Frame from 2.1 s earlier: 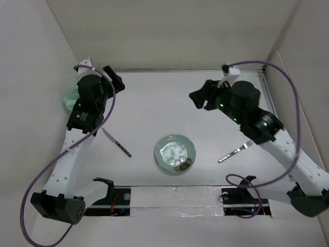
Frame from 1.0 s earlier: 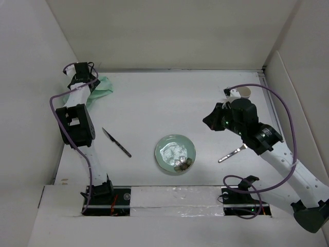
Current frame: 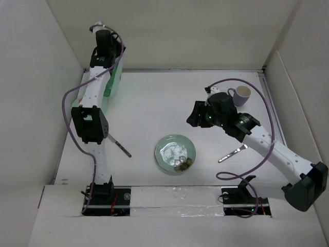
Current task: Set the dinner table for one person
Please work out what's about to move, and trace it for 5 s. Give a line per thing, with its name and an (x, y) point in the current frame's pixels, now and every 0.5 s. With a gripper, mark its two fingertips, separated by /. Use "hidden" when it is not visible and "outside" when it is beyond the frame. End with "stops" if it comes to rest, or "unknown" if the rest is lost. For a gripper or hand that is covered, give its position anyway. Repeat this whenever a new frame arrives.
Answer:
green patterned cloth placemat: (103, 85) (158, 42) (133, 90) (158, 60) (163, 96) (158, 115) (154, 112) (155, 109) (173, 102) (168, 105) (168, 105)
robot's left gripper: (121, 46)/(122, 45) (108, 11)/(109, 11) (126, 52)/(127, 51) (144, 14)/(145, 14) (133, 21)/(133, 21) (122, 65)/(122, 65) (123, 67)/(123, 66) (120, 70)/(121, 69) (124, 89)/(125, 88) (126, 106)/(127, 105) (118, 112)/(126, 107)
robot's right gripper: (186, 120)/(194, 120) (179, 100)/(194, 100) (186, 109)/(201, 111) (184, 104)/(200, 106) (189, 100)/(205, 103) (179, 109)/(190, 111) (188, 123)/(199, 125) (192, 111)/(192, 111) (211, 79)/(216, 81) (201, 129)/(209, 131) (200, 128)/(206, 130)

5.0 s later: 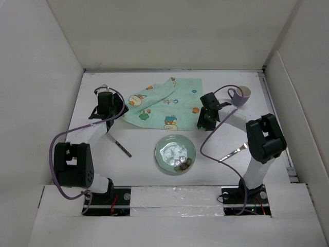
green patterned cloth placemat: (168, 105) (169, 106) (171, 106) (172, 106) (168, 100) (173, 88) (168, 85) (168, 76) (170, 102) (171, 109) (173, 113)
robot's left gripper: (118, 112)/(126, 107) (113, 117)/(120, 111) (118, 113)/(120, 111) (119, 116)/(120, 115) (112, 79)/(113, 78) (96, 45)/(98, 44) (110, 46)/(111, 45) (114, 79)/(115, 78) (124, 118)/(125, 117) (122, 125)/(123, 124) (123, 134)/(124, 133)
robot's right gripper: (200, 128)/(206, 130) (204, 125)/(204, 125) (212, 123)/(212, 123) (210, 123)/(210, 123) (217, 96)/(217, 96) (249, 55)/(249, 55) (228, 50)/(228, 50) (222, 84)/(222, 84) (217, 118)/(217, 118) (220, 132)/(220, 132) (223, 134)/(223, 134)

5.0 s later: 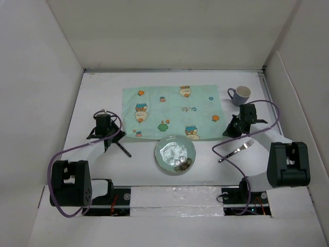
green flower plate: (175, 153) (175, 153) (175, 153) (174, 153) (174, 147) (177, 129) (173, 107) (173, 112) stops
robot's left gripper: (123, 134)/(124, 133) (122, 136)/(125, 133) (121, 108)/(122, 108) (124, 107)/(129, 105) (125, 109)/(131, 107) (122, 105)/(132, 102) (123, 107)/(133, 104) (124, 110)/(133, 107) (128, 108)/(130, 108) (129, 110)/(132, 109) (130, 112)/(133, 111)
robot's right gripper: (223, 134)/(223, 134) (223, 136)/(226, 137) (203, 140)/(205, 140) (189, 158)/(194, 160) (189, 155)/(189, 155) (192, 126)/(192, 126) (187, 110)/(187, 110) (184, 114)/(186, 117) (197, 105)/(197, 105) (252, 83)/(259, 89) (251, 99)/(251, 99)

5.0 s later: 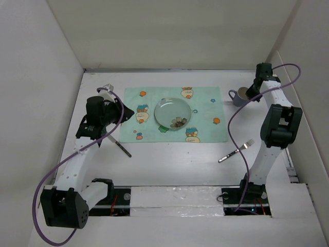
purple mug: (241, 97) (226, 78) (211, 89) (211, 91) (211, 91) (211, 91) (211, 91) (211, 91) (211, 91) hidden (211, 91)
metal fork: (236, 151) (236, 151) (236, 151) (236, 151) (236, 151) (236, 151) (236, 151) (233, 141) (217, 113) (186, 106) (159, 108)
robot's left gripper: (130, 112)/(133, 112) (130, 113)/(133, 112) (131, 114)/(134, 113) (131, 114)/(134, 113) (136, 114)/(137, 114) (147, 126)/(151, 127) (146, 129)/(150, 130) (147, 129)/(151, 130) (150, 131)/(154, 132) (140, 120)/(146, 120) (134, 105)/(140, 104)
robot's right gripper: (251, 99)/(251, 99) (233, 70)/(233, 70) (221, 89)/(221, 89) (218, 85)/(223, 87) (243, 98)/(243, 98) (232, 146)/(239, 154) (232, 151)/(236, 155) (232, 150)/(232, 150) (218, 105)/(218, 106) (189, 114)/(190, 114) (151, 109)/(152, 109)

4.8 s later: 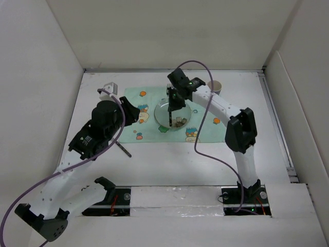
metal fork: (170, 105) (145, 113) (143, 117) stops
robot's left gripper: (133, 111)/(139, 110) (133, 112)/(139, 111) (133, 117)/(139, 116) (132, 117)/(138, 116) (124, 106)/(126, 106) (104, 109)/(109, 109) (111, 114)/(116, 113) (115, 115)/(120, 115) stops
robot's right gripper: (169, 111)/(170, 111) (145, 117)/(146, 117) (144, 121)/(144, 121) (140, 119)/(146, 120) (128, 123)/(129, 123) (118, 152)/(126, 149) (118, 149)/(126, 146) (124, 140)/(131, 137) (122, 151)/(129, 148) stops

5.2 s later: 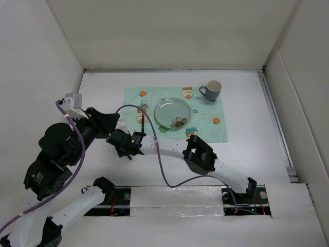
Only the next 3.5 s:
table knife: (118, 145) (134, 134) (151, 124) (167, 114) (179, 114) (190, 114) (199, 114) (199, 114)
robot's left gripper: (115, 113)/(120, 113) (115, 113)/(120, 113) (108, 107)/(113, 106) (122, 89)/(128, 88) (139, 101)/(144, 100) (140, 103)/(145, 103) (140, 104)/(145, 103) (137, 104)/(148, 103)
robot's right gripper: (122, 151)/(128, 148) (126, 151)/(127, 150) (135, 156)/(137, 155) (170, 122)/(171, 122) (198, 120)/(199, 120) (200, 119)/(202, 119) (200, 121)/(201, 121) (195, 120)/(207, 121)

